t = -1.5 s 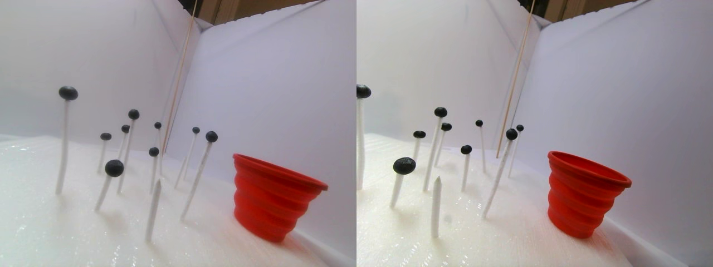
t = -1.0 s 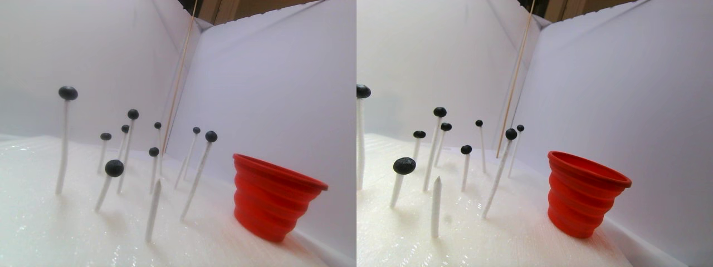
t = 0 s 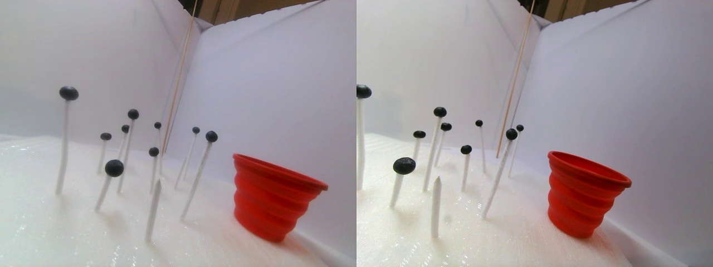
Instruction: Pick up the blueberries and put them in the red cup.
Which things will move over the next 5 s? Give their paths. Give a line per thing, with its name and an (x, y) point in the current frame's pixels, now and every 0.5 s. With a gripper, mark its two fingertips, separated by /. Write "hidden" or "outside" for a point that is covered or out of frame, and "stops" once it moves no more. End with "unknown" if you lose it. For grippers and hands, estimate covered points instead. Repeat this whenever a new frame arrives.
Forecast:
black gripper with pink fingertips: outside outside outside outside outside outside outside outside (97, 5)/(125, 8) (86, 28)/(115, 31) (74, 44)/(107, 49)

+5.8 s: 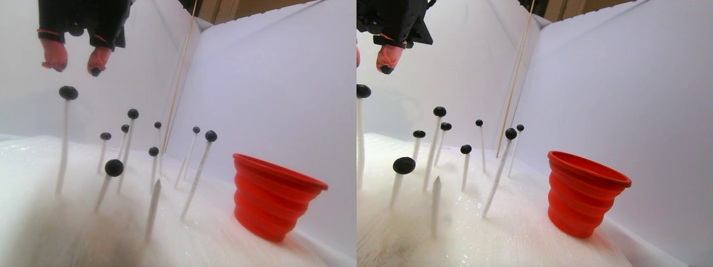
dark blueberry: (68, 93) (68, 93) (68, 93) (68, 93) (67, 93) (66, 86) (67, 73) (98, 66) (127, 60) (154, 52) (184, 48)
black gripper with pink fingertips: (59, 70)/(95, 73) (52, 81)/(88, 84) (51, 89)/(86, 93) (52, 96)/(84, 99) (53, 99)/(83, 101) (53, 92)/(82, 95) (53, 80)/(84, 83) (85, 73)/(113, 76) (115, 68)/(140, 70) (143, 60)/(165, 61) (173, 57)/(195, 56)

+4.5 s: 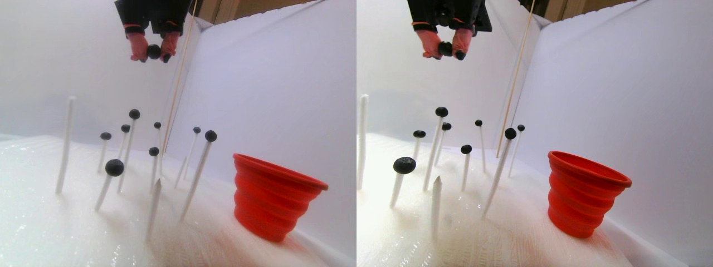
dark blueberry: (154, 52) (184, 48) (209, 47) (236, 52) (257, 61) (274, 72) (283, 86) (286, 102) (282, 124) hidden hidden
black gripper with pink fingertips: (143, 60)/(165, 61) (173, 57)/(195, 56) (198, 57)/(220, 54) (225, 62)/(246, 58) (246, 70)/(267, 65) (263, 80)/(284, 76) (272, 94)/(293, 90) (276, 109)/(297, 107) (274, 117)/(297, 115) (264, 114)/(289, 113) (251, 108)/(275, 105)

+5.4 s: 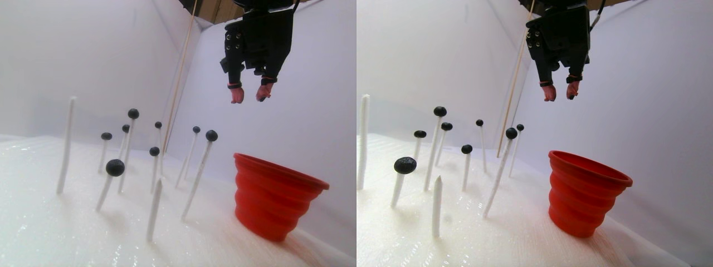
black gripper with pink fingertips: (238, 102)/(261, 100) (225, 106)/(247, 104) (211, 109)/(233, 108) (202, 111)/(227, 111) (200, 111)/(225, 111) (199, 120)/(225, 120) (197, 130)/(226, 130) (197, 136)/(226, 136) (199, 140)/(226, 140) (202, 143)/(226, 143) (204, 144)/(227, 144)

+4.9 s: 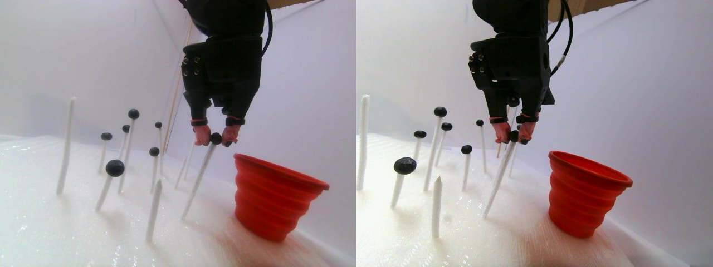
dark blueberry: (216, 138) (216, 134) (216, 123) (223, 113) (240, 110) (257, 112) (271, 118) (268, 148) hidden hidden hidden
black gripper with pink fingertips: (204, 145)/(227, 145) (205, 141)/(227, 141) (205, 129)/(226, 129) (212, 120)/(234, 119) (229, 116)/(251, 115) (246, 118)/(267, 117) (261, 123)/(281, 122) (263, 130)/(286, 129) (256, 129)/(280, 129) (245, 125)/(268, 123) (234, 120)/(256, 118)

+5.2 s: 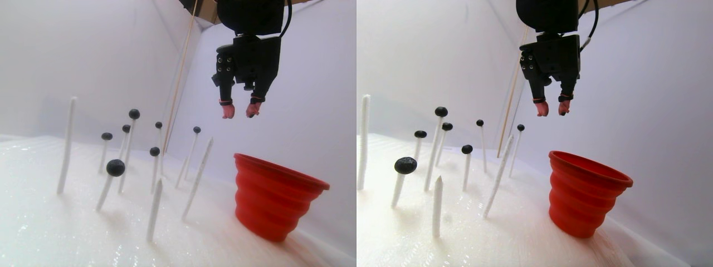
black gripper with pink fingertips: (230, 118)/(251, 116) (213, 120)/(234, 119) (199, 109)/(218, 108) (194, 107)/(213, 106) (193, 111)/(212, 110) (192, 115)/(212, 113) (191, 118)/(210, 117) (190, 121)/(208, 120) (189, 124)/(207, 124) (189, 128)/(207, 128) (189, 132)/(207, 133)

